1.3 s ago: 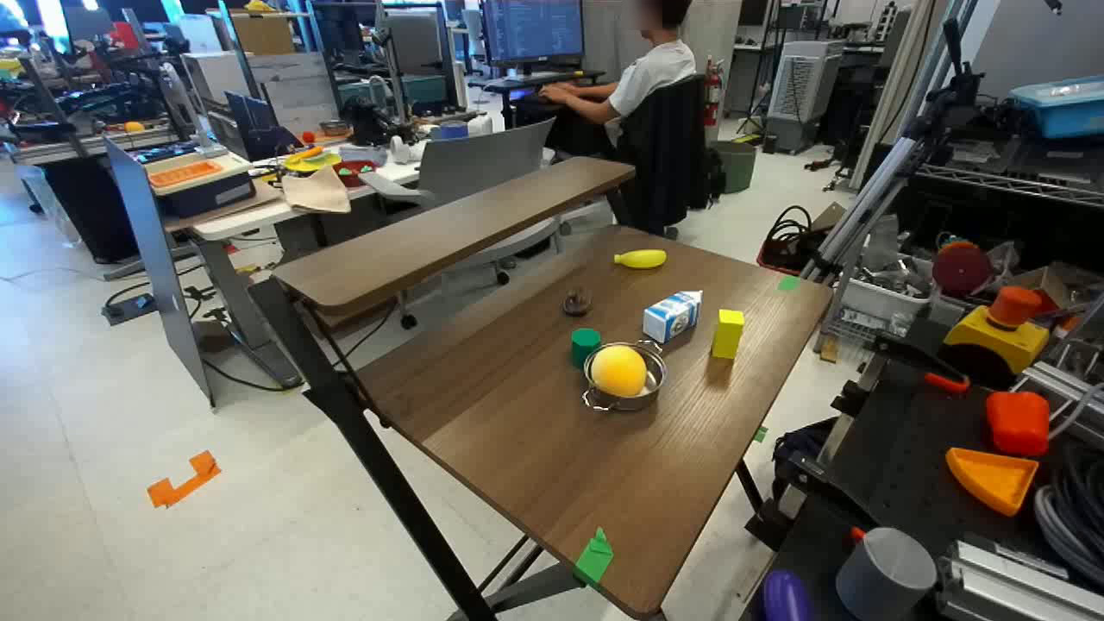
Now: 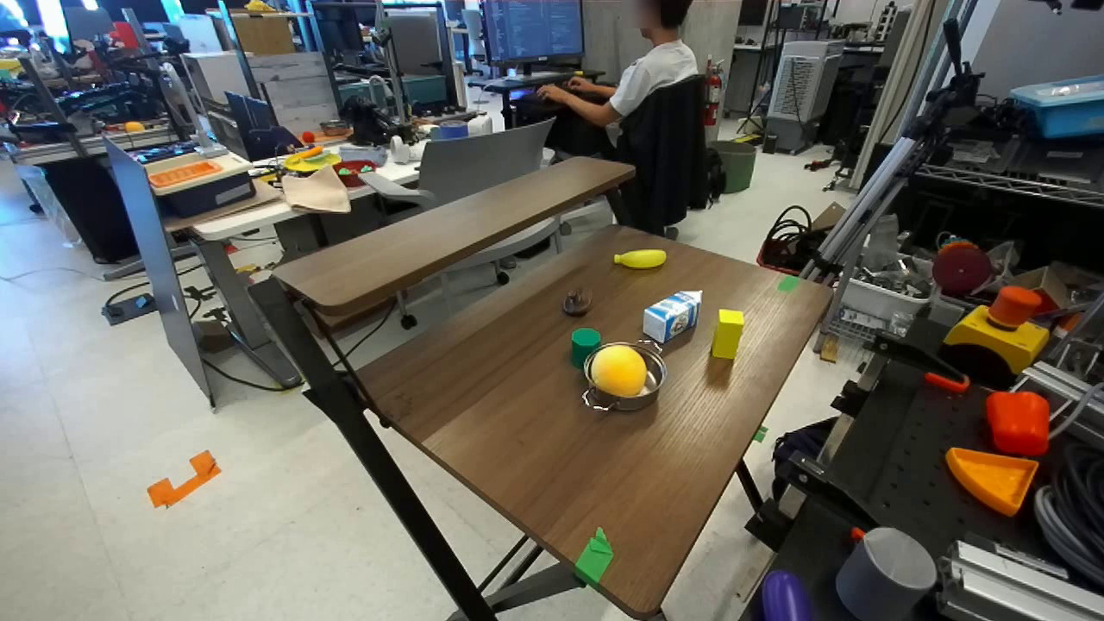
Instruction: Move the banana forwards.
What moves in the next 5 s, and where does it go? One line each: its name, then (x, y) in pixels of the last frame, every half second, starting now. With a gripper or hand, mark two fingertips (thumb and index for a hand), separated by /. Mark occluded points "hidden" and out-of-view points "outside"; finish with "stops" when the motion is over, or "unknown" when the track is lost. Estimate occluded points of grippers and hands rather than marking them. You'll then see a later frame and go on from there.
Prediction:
yellow toy banana: (640, 259) (640, 259) (640, 259) (640, 259) (640, 259) (640, 259) (640, 259) (644, 260) (678, 253) (733, 243) (750, 260)
human hand on the right: (574, 86)/(568, 83) (588, 85)/(583, 81) (602, 85)/(598, 80) stops
gripper: (1085, 7)/(1042, 2) (923, 22)/(865, 8) (809, 100)/(751, 79) (746, 170)/(696, 146) (692, 226)/(653, 203) (673, 257)/(640, 235) (673, 277)/(643, 262) (662, 269)/(651, 263) (688, 260)/(673, 257) (754, 236)/(736, 238) (766, 249)/(749, 255)

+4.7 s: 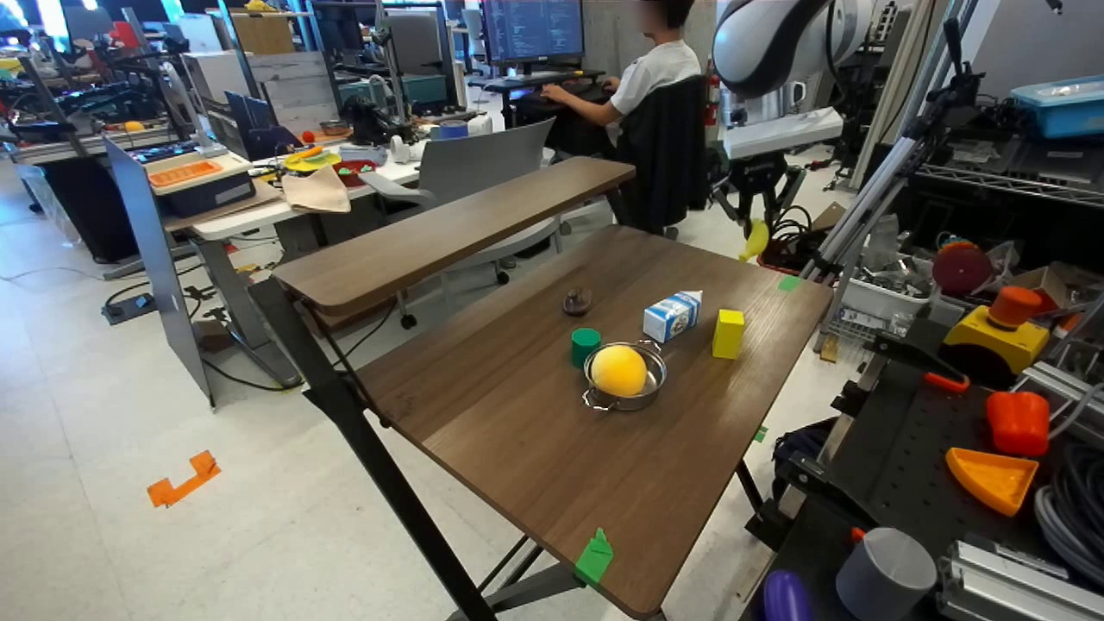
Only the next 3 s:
yellow toy banana: (756, 240) (747, 271) (735, 285) (731, 291) (731, 299) (727, 299) (720, 297)
human hand on the right: (605, 85)/(602, 79) (605, 85)/(602, 79) (605, 85)/(602, 79) (601, 85)/(597, 80) (576, 86)/(569, 82) (579, 88)/(572, 83) (601, 83)/(595, 78)
gripper: (768, 234)/(750, 238) (753, 259)/(738, 266) (727, 275)/(713, 283) (729, 279)/(716, 287) (729, 290)/(716, 297) (732, 291)/(709, 304) (746, 263)/(704, 284)

